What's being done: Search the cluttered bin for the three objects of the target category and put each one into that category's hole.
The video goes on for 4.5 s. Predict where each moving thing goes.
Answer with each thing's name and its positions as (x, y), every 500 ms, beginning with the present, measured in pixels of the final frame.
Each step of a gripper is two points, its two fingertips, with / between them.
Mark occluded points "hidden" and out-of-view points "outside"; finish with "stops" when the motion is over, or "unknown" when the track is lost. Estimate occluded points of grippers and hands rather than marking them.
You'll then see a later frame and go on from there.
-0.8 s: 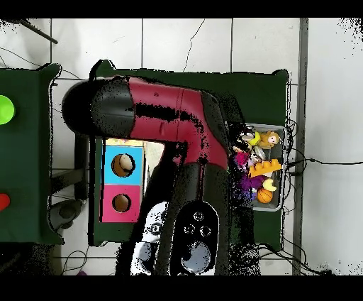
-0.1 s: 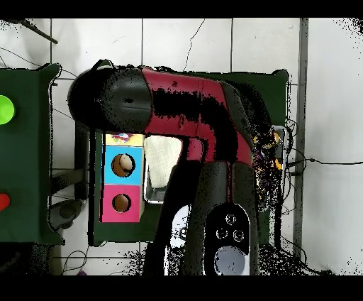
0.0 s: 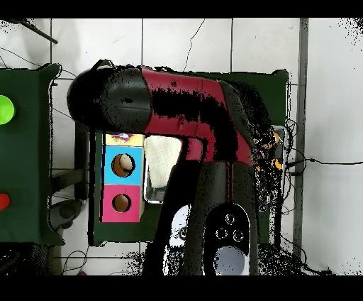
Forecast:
gripper: (143, 75)/(159, 80) (135, 78)/(151, 82) (130, 79)/(145, 82) (128, 83)/(143, 85) (123, 86)/(139, 88) (127, 89)/(141, 90) (143, 95)/(157, 97) (134, 100)/(148, 99) (119, 107)/(119, 107) (120, 107)/(120, 107)

